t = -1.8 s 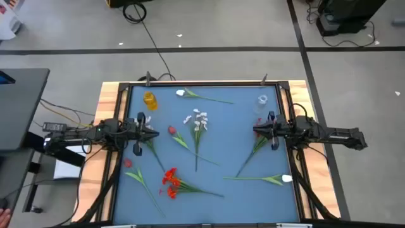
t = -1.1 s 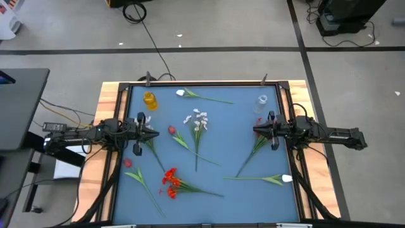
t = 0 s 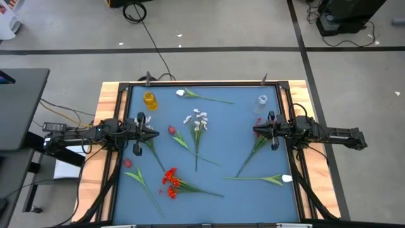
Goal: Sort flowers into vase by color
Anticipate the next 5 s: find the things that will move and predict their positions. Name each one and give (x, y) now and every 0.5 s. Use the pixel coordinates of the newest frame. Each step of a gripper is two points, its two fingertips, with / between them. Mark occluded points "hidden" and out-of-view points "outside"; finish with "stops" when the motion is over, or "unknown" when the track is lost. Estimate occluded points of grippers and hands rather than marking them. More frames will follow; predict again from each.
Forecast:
robot's left gripper: (159, 134)/(159, 135) (159, 134)/(159, 135) (159, 134)/(159, 135) (159, 133)/(159, 134) (157, 122)/(156, 122) (156, 120)/(155, 120) (165, 116)/(165, 118) (170, 105)/(173, 108) (178, 107)/(181, 111) (180, 112)/(183, 115) (180, 112)/(182, 115)
robot's right gripper: (253, 129)/(253, 128) (253, 129)/(253, 128) (253, 125)/(253, 123) (253, 132)/(253, 130) (262, 108)/(263, 107) (272, 94)/(273, 93) (251, 110)/(251, 110) (236, 109)/(237, 108) (237, 109)/(242, 108) (252, 133)/(258, 134) (253, 148)/(262, 150)

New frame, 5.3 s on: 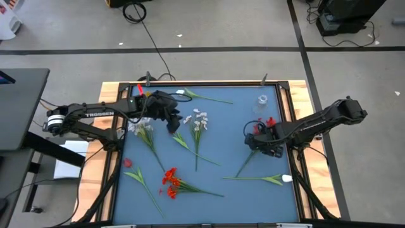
red flower bunch: (260, 142) (261, 143) (252, 132) (235, 103) (212, 79) (192, 74) (171, 69) (158, 67) (157, 68) (155, 69) (139, 60)
robot's left gripper: (180, 112)/(183, 118) (183, 115)/(185, 121) (184, 113)/(186, 120) (190, 111)/(192, 117) (202, 104)/(202, 111) (185, 92)/(187, 98) (161, 95)/(165, 100) (158, 92)/(163, 97) (156, 84)/(161, 89) (158, 84)/(158, 84) (144, 73)/(145, 73)
robot's right gripper: (252, 148)/(262, 153) (256, 147)/(263, 150) (253, 140)/(254, 141) (232, 115)/(232, 115) (214, 90)/(214, 89) (196, 82)/(196, 81) (169, 80)/(169, 79) (155, 81)/(155, 80) (155, 81)/(155, 80) (156, 81)/(156, 77) (171, 66)/(172, 61)

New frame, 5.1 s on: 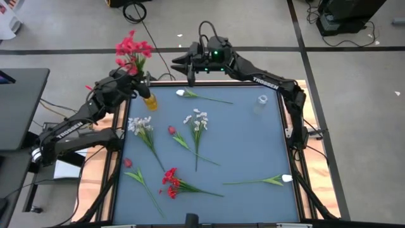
red flower bunch: (135, 58) (135, 64) (134, 71) stops
robot's left gripper: (143, 72)/(144, 72) (143, 75)/(143, 75) (137, 84)/(144, 85) (124, 86)/(134, 90) (128, 89)/(137, 94) (140, 96)/(147, 101) (145, 100)/(151, 107) (158, 102)/(163, 110) (182, 133)/(185, 141) (185, 156)/(186, 165) (184, 164)/(183, 174)
robot's right gripper: (172, 66)/(173, 61) (173, 70)/(174, 66) (184, 79)/(188, 76) (198, 96)/(202, 93) (206, 96)/(209, 92) (208, 104)/(211, 102) (195, 118)/(198, 115) (190, 136)/(193, 132) (201, 168)/(203, 163) (202, 179)/(203, 172) (198, 192)/(199, 182)

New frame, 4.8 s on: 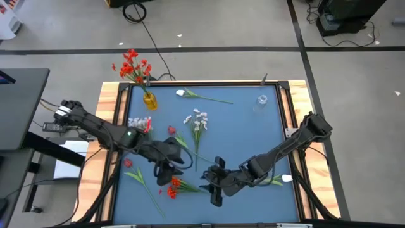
red flower bunch: (184, 186) (184, 186) (186, 185) (187, 184) (187, 183) (187, 181) (187, 180) (187, 179) (186, 177) (178, 160) (166, 132)
robot's left gripper: (184, 163)/(183, 173) (179, 165)/(179, 175) (171, 166)/(170, 176) (169, 163)/(170, 173) (169, 163)/(170, 173) (166, 165)/(169, 175) (160, 171)/(163, 181) (156, 159)/(159, 170) (155, 156)/(158, 166) (151, 149)/(154, 159) (144, 130)/(147, 140)
robot's right gripper: (200, 187)/(202, 179) (187, 200)/(188, 188) (185, 204)/(185, 191) (186, 200)/(187, 187) (195, 203)/(194, 191) (194, 195)/(195, 192) (182, 191)/(182, 190) (191, 187)/(192, 180) (195, 185)/(196, 174) (193, 176)/(194, 175) (166, 149)/(166, 148)

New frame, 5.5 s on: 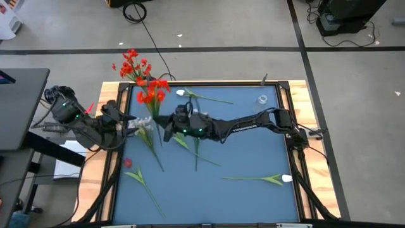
red flower bunch: (154, 104) (156, 93) (156, 94) (151, 93) (148, 102) (147, 107) (145, 106) (143, 106) (141, 107) (133, 96) (135, 85)
robot's left gripper: (137, 119)/(140, 129) (140, 118)/(142, 129) (147, 125)/(148, 135) (145, 115)/(145, 125) (154, 110)/(153, 119) (157, 114)/(157, 115) (147, 111)/(147, 112) (138, 107)/(138, 108) (142, 108)/(142, 108) (137, 97)/(138, 97) (144, 89)/(144, 90)
robot's right gripper: (154, 117)/(154, 117) (154, 105)/(154, 104) (155, 103)/(155, 102) (154, 106)/(154, 106) (152, 117)/(152, 116) (152, 121)/(152, 120) (153, 114)/(154, 113) (161, 112)/(164, 109) (184, 102)/(187, 99) (201, 104)/(203, 102) (204, 97)/(206, 95)

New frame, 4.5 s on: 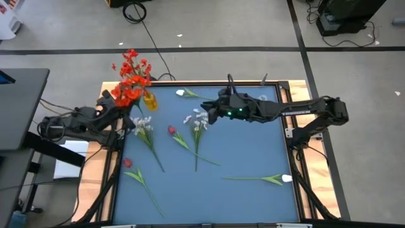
red flower bunch: (133, 96) (135, 85) (143, 74) (141, 71) (139, 71) (140, 74) (140, 82) stops
robot's left gripper: (137, 97)/(138, 97) (144, 89)/(144, 90) (151, 76)/(151, 76) (144, 70)/(144, 71) (141, 72)/(142, 72) (140, 77)/(144, 79) (127, 85)/(138, 90) (117, 81)/(128, 86) (124, 86)/(134, 90) stops
robot's right gripper: (201, 104)/(203, 102) (204, 97)/(206, 95) (205, 93)/(206, 91) (209, 85)/(211, 83) (212, 81)/(213, 79) (211, 83)/(212, 81) (209, 98)/(212, 95) (199, 110)/(202, 107) (204, 105)/(207, 102) (211, 102)/(214, 99) (217, 101)/(219, 99)

